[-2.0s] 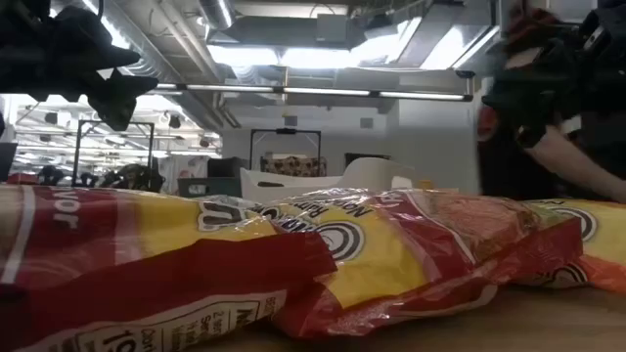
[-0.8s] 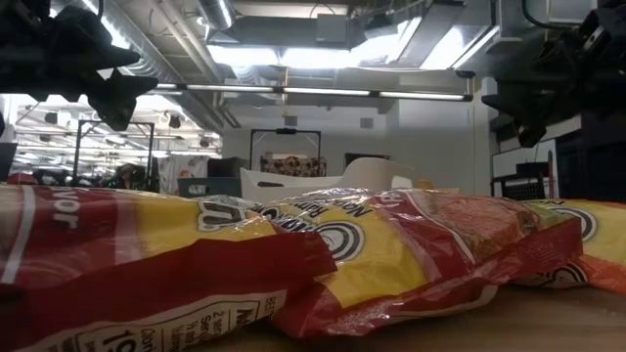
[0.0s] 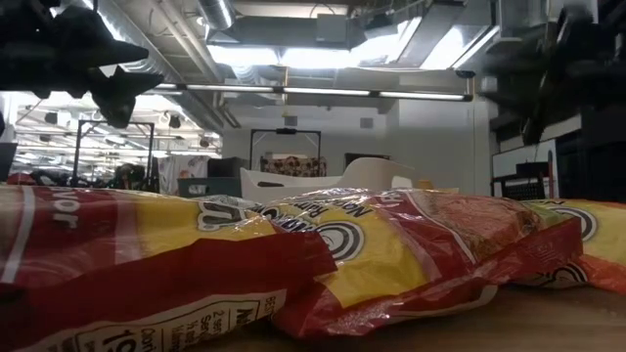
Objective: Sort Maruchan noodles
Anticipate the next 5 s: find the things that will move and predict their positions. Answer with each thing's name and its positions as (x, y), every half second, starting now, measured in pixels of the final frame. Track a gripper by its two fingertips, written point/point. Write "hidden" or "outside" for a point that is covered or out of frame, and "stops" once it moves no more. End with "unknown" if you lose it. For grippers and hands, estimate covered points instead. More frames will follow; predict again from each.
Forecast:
orange noodle packet: hidden hidden hidden hidden hidden hidden (478, 179) (431, 158) (416, 168) hidden hidden
robot's left gripper: (163, 77)/(151, 55) (168, 43)/(157, 19) stops
robot's right gripper: (481, 66)/(476, 87) (457, 59)/(458, 78) (487, 158)/(482, 165) (478, 208)/(461, 206) (503, 221)/(489, 226) (500, 207)/(499, 207) (483, 144)/(483, 144) (413, 125)/(413, 125) (413, 163)/(413, 163) (411, 175)/(407, 175) (429, 155)/(431, 163)

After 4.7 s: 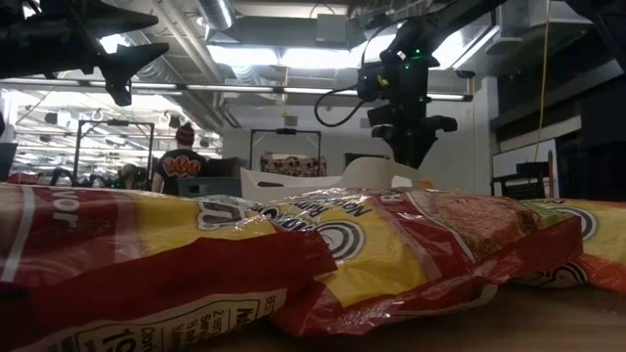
blue noodle packet: hidden hidden hidden hidden hidden hidden (554, 154) (506, 156) (427, 159) (364, 161) (364, 161)
robot's right gripper: (412, 173)/(402, 173) (472, 148)/(480, 156) (570, 186)/(591, 180) (590, 231)/(622, 219) (617, 240)/outside (612, 221)/(614, 220) (549, 162)/(549, 162) (427, 102)/(427, 102) (318, 106)/(318, 106) (379, 112)/(385, 117) (366, 117)/(388, 133)

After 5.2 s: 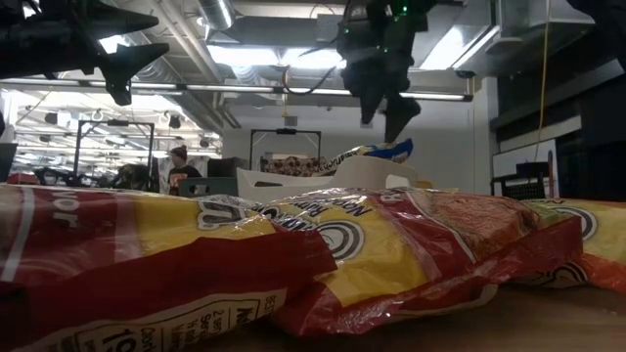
blue noodle packet: (364, 161) (365, 162) (377, 172) hidden hidden hidden hidden hidden hidden hidden hidden
robot's left gripper: (168, 45)/(158, 21) (168, 45)/(158, 21) (169, 49)/(161, 26) (169, 49)/(161, 26) (169, 49)/(161, 26) (169, 49)/(161, 26) (169, 49)/(161, 26) (170, 50)/(162, 28) (170, 54)/(164, 32) (171, 60)/(165, 38) (172, 63)/(167, 42)
robot's right gripper: (364, 126)/(386, 145) (361, 148)/(383, 171) (374, 162)/(380, 167) (374, 155)/(374, 155) (374, 149)/(381, 157) (372, 163)/(382, 168) (377, 173)/(386, 178) (379, 172)/(383, 176) (387, 152)/(391, 158) (423, 169)/(420, 170) (418, 196)/(419, 192)

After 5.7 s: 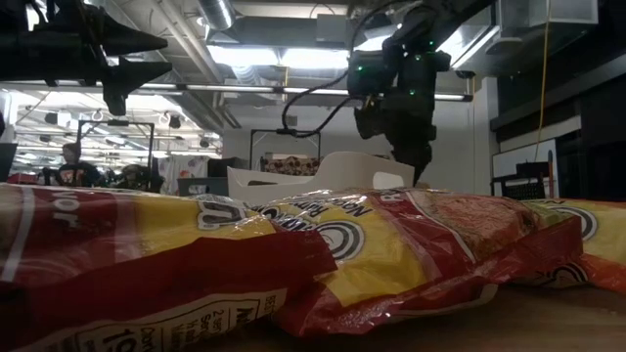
blue noodle packet: hidden hidden hidden hidden hidden hidden (319, 134) (280, 125) hidden hidden hidden
robot's left gripper: (172, 64)/(167, 43) (172, 66)/(168, 46) (172, 68)/(168, 48) (172, 72)/(170, 52) (172, 74)/(170, 55) stops
robot's right gripper: (400, 187)/(403, 194) (394, 194)/(384, 194) (402, 202)/(368, 193) (396, 228)/(362, 214) (384, 223)/(372, 217) (379, 206)/(378, 205) (359, 168)/(358, 167) (282, 100)/(282, 100) (238, 140)/(239, 140) (242, 154)/(248, 153) (243, 127)/(257, 127)

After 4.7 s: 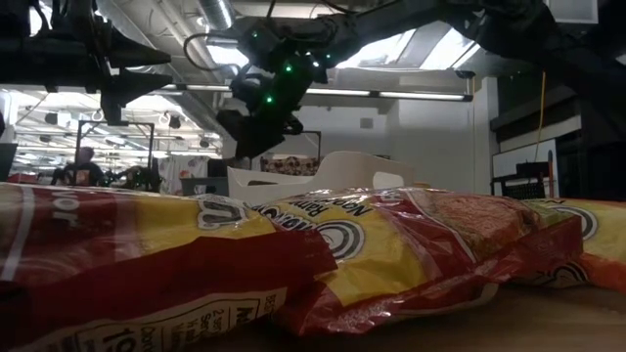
blue noodle packet: hidden hidden hidden hidden hidden hidden hidden (422, 95) (304, 81) (247, 117) (244, 147)
orange and yellow noodle packet: (572, 244) (572, 244) (572, 244) (572, 244) (571, 244) (559, 244) stops
robot's right gripper: (238, 157)/(249, 155) (275, 85)/(285, 92) (429, 68)/(432, 81) (589, 178)/(606, 191) (613, 243)/(621, 264) (624, 243)/outside (566, 174)/(566, 175) (420, 78)/(420, 78) (307, 79)/(307, 79) (263, 120)/(263, 120) (264, 147)/(264, 147)

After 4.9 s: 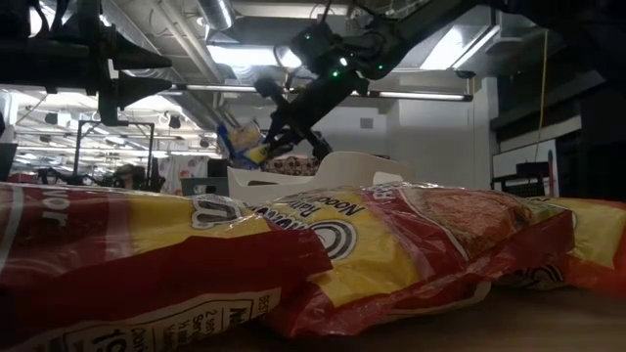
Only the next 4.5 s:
blue noodle packet: hidden hidden hidden hidden hidden hidden (231, 208) (233, 201) (234, 194) (233, 192)
robot's left gripper: (172, 82)/(172, 63) (172, 82)/(172, 63) (171, 64)/(165, 41) (171, 54)/(162, 27) (184, 137)/(187, 115) (186, 198)/(187, 173) (186, 237)/(183, 204) (181, 233)/(179, 216) (180, 220)/(180, 220) (183, 222)/(183, 222)
robot's right gripper: (264, 146)/(264, 146) (263, 145)/(268, 151) (233, 72)/(241, 96) outside outside outside outside outside outside (248, 35)/(227, 39)

